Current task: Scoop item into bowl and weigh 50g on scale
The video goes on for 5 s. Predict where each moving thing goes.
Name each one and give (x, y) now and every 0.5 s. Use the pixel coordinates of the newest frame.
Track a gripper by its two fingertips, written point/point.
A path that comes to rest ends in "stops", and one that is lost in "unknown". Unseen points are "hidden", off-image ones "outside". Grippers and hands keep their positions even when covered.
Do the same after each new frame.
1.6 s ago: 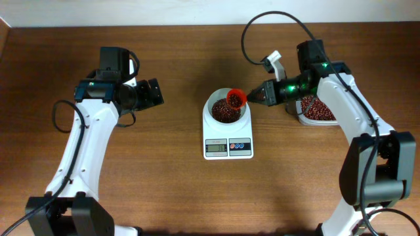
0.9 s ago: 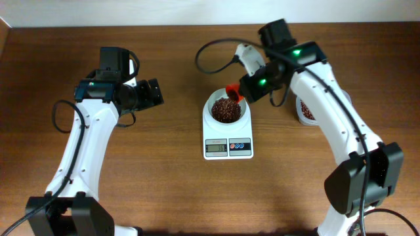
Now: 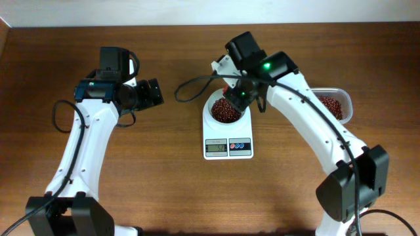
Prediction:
red measuring scoop: (229, 92) (262, 87) (280, 83) (259, 88) (226, 96) (227, 96) (227, 101) (224, 109) (223, 109) (226, 104) (227, 101)
robot's right gripper: (236, 96)/(236, 96) (252, 87)/(252, 87) (303, 81)/(303, 81) (263, 88)/(263, 88) (231, 97)/(232, 97) (232, 99)/(232, 99) (233, 104)/(233, 104) (229, 112)/(229, 112) (224, 113)/(225, 113) (235, 99)/(235, 99) (236, 97)/(236, 97)

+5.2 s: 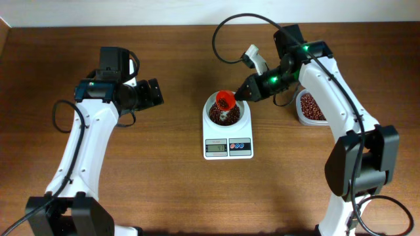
red measuring scoop: (228, 100) (239, 83) (236, 92) (235, 93) (236, 87) (234, 88) (230, 93) (227, 98) (227, 102) stops
robot's right gripper: (237, 97)/(237, 97) (247, 81)/(247, 81) (241, 92)/(241, 92) (238, 93)/(239, 92) (244, 84)/(244, 84) (243, 84)/(243, 84) (235, 93)/(235, 93) (231, 99)/(231, 99) (229, 104)/(229, 104) (227, 110)/(227, 110) (233, 100)/(233, 100)

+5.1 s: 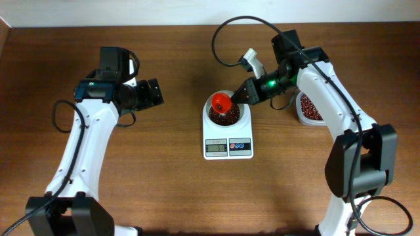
red measuring scoop: (224, 102) (228, 101) (234, 102) (229, 104) (228, 108) (226, 110) (224, 107) (227, 101) (229, 98) (235, 89) (278, 84)
robot's right gripper: (233, 100)/(233, 100) (236, 98)/(237, 98) (238, 102)/(238, 102) (233, 104)/(233, 104) (234, 107)/(234, 107) (230, 113)/(230, 113) (226, 113)/(226, 113) (239, 96)/(239, 96) (238, 95)/(239, 95) (238, 94)/(238, 94) (301, 77)/(301, 77)

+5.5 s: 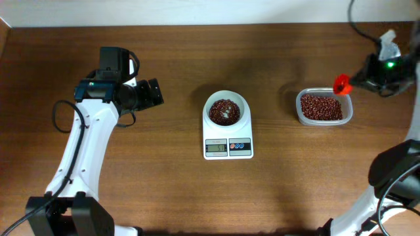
red measuring scoop: (344, 85) (342, 88) (292, 86) (242, 90) (232, 103) (228, 108) (221, 115) (222, 109) (231, 102) stops
robot's right gripper: (350, 83)/(350, 83) (337, 83)/(337, 83) (293, 75)/(293, 75) (233, 92)/(233, 92) (230, 103)/(230, 103) (226, 106)/(227, 106) (222, 113)/(223, 113) (229, 103)/(229, 103) (237, 97)/(237, 97) (243, 96)/(243, 96) (240, 98)/(240, 98)

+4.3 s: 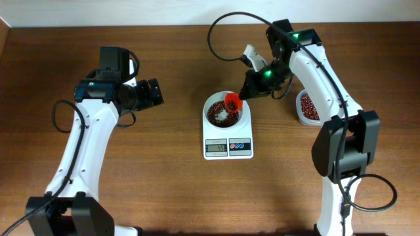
red measuring scoop: (234, 102) (233, 103) (233, 102) (233, 100) (233, 96) (233, 92) (240, 87) (240, 86) (240, 86) (231, 94) (232, 94)
robot's right gripper: (242, 97)/(242, 97) (243, 96)/(243, 96) (239, 96)/(239, 96) (240, 93)/(240, 93) (239, 91)/(239, 90) (237, 90)/(238, 90) (244, 85)/(244, 85) (244, 84)/(244, 84) (244, 84)/(244, 84) (235, 92)/(235, 92) (238, 92)/(238, 92)

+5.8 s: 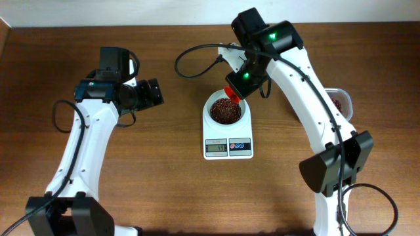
red measuring scoop: (233, 94) (234, 93) (234, 93) (234, 93) (234, 93) (236, 90) (279, 78) (319, 74) (332, 83) (332, 86) (332, 87)
robot's left gripper: (129, 106)/(159, 95) (129, 106)/(159, 95) (129, 106)/(159, 95) (129, 106)/(159, 95) (129, 106)/(159, 95) (129, 106)/(159, 95) (129, 106)/(159, 95) (129, 106)/(159, 95) (129, 106)/(159, 95) (130, 105)/(160, 94) (187, 131)/(219, 136)
robot's right gripper: (236, 91)/(236, 91) (237, 91)/(237, 91) (238, 91)/(238, 91) (237, 91)/(238, 91) (238, 91)/(238, 91) (237, 90)/(237, 90) (284, 69)/(284, 69) (331, 71)/(331, 71) (339, 80)/(339, 80) (338, 81)/(338, 82) (338, 83)/(338, 83)

